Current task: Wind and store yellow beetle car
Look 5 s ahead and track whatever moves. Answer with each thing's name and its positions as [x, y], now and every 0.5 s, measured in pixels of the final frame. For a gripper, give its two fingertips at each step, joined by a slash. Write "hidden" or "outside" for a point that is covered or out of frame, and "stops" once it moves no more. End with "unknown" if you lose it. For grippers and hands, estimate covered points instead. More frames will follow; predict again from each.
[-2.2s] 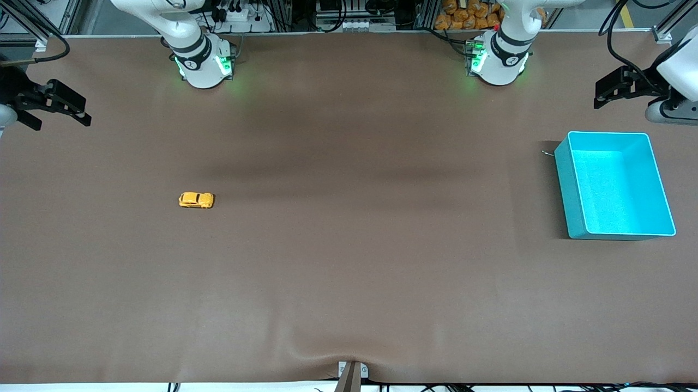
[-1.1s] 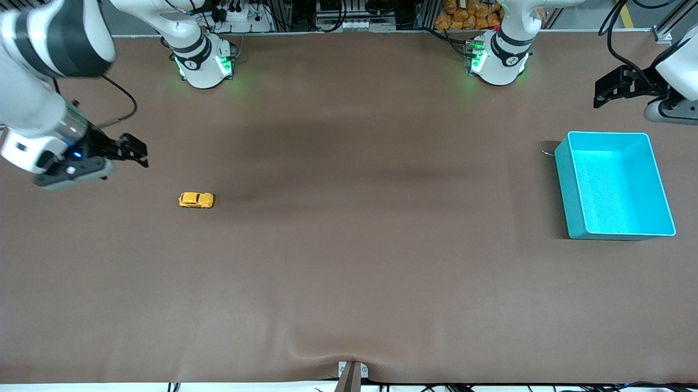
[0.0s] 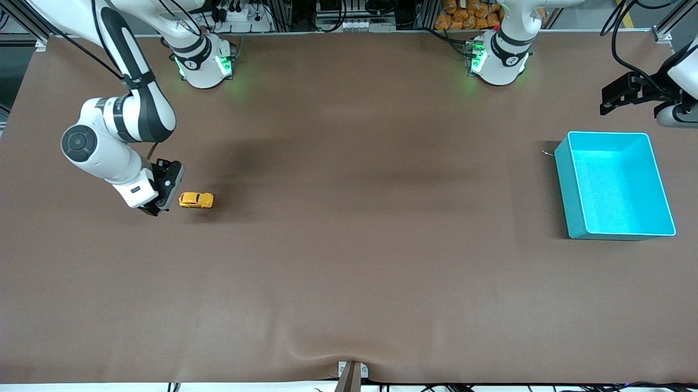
yellow beetle toy car: [196, 200] [196, 200] [196, 200] [196, 200] [202, 200] [210, 199] [214, 199] [215, 199] [207, 200] [195, 201] [184, 202]
robot's right gripper: [166, 209]/[177, 181] [183, 212]/[191, 186] [189, 212]/[195, 187] [192, 207]/[196, 191] [194, 205]/[196, 194] [206, 205]/[207, 194] [213, 204]/[214, 194] [213, 205]/[214, 194] [204, 205]/[206, 195] [195, 206]/[197, 195] [179, 207]/[180, 196]

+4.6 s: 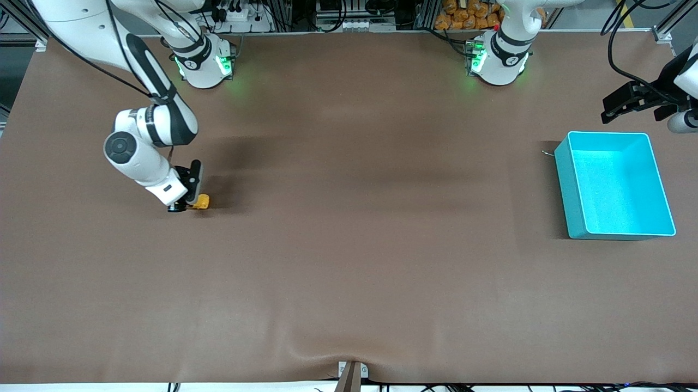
yellow beetle toy car: [192, 201] [182, 202] [178, 203] [178, 203] [178, 203] [173, 203] [165, 204] [157, 205] [149, 206] [143, 206] [137, 207]
robot's right gripper: [189, 206]/[191, 195] [176, 207]/[178, 196] [174, 207]/[176, 196] [174, 207]/[176, 196] [174, 207]/[176, 196] [168, 208]/[169, 197] [158, 210]/[160, 199] [153, 210]/[155, 199] [146, 211]/[148, 200] [138, 211]/[140, 201] [131, 212]/[133, 201]

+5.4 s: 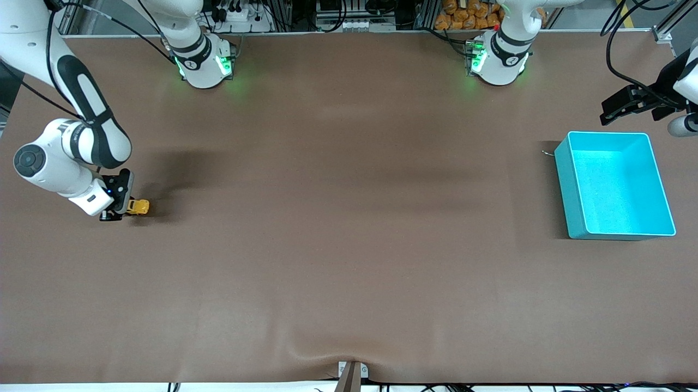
yellow beetle toy car: [133, 207] [206, 204] [379, 188] [513, 166] [531, 157] stops
robot's left gripper: [603, 121]/[650, 117] [603, 121]/[650, 117] [601, 121]/[648, 118] [594, 125]/[639, 121] [567, 147]/[605, 137] [543, 167]/[570, 147] [541, 172]/[558, 149] [539, 172]/[552, 148] [536, 171]/[546, 147] [532, 170]/[540, 146] [533, 169]/[540, 146]
robot's right gripper: [127, 215]/[130, 201] [105, 226]/[111, 198] [101, 225]/[108, 197] [99, 225]/[108, 197] [98, 235]/[112, 207] [95, 250]/[120, 222] [79, 231]/[113, 208] [35, 181]/[81, 167] [30, 167]/[77, 162] [28, 168]/[75, 164] [28, 153]/[74, 150]

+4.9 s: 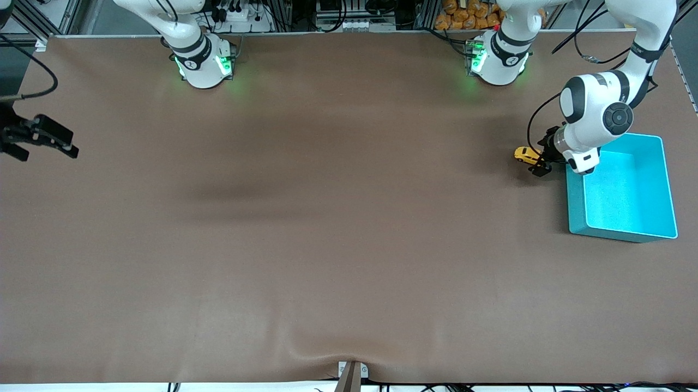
yellow beetle toy car: [531, 157] [531, 157] [531, 159] [545, 162] [575, 159] [599, 160] [607, 169] [615, 177] [615, 182] [610, 184] [609, 184]
robot's left gripper: [532, 169]/[540, 145] [533, 166]/[537, 150] [533, 164]/[536, 153] [546, 169]/[549, 157] [577, 166]/[583, 154] [607, 161]/[620, 154] [620, 173]/[634, 168] [614, 181]/[628, 178] [615, 183]/[629, 180] [606, 185]/[619, 183] [604, 193]/[632, 187]
robot's right gripper: [29, 157]/[75, 154] [25, 143]/[71, 141] [28, 143]/[73, 141] [43, 145]/[88, 140] [58, 145]/[102, 139] [56, 143]/[100, 140] [45, 142]/[89, 140] [44, 140]/[88, 138] stops

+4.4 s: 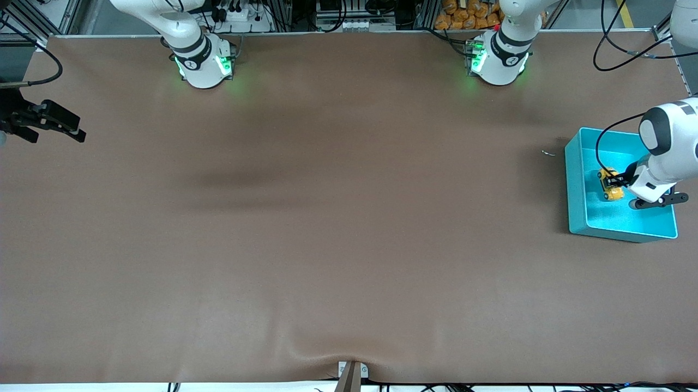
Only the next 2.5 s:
robot's left gripper: [608, 185]/[621, 183] [604, 190]/[628, 185] [619, 196]/[653, 188] [650, 176]/[692, 168] [626, 148]/[676, 145] [591, 120]/[640, 123]

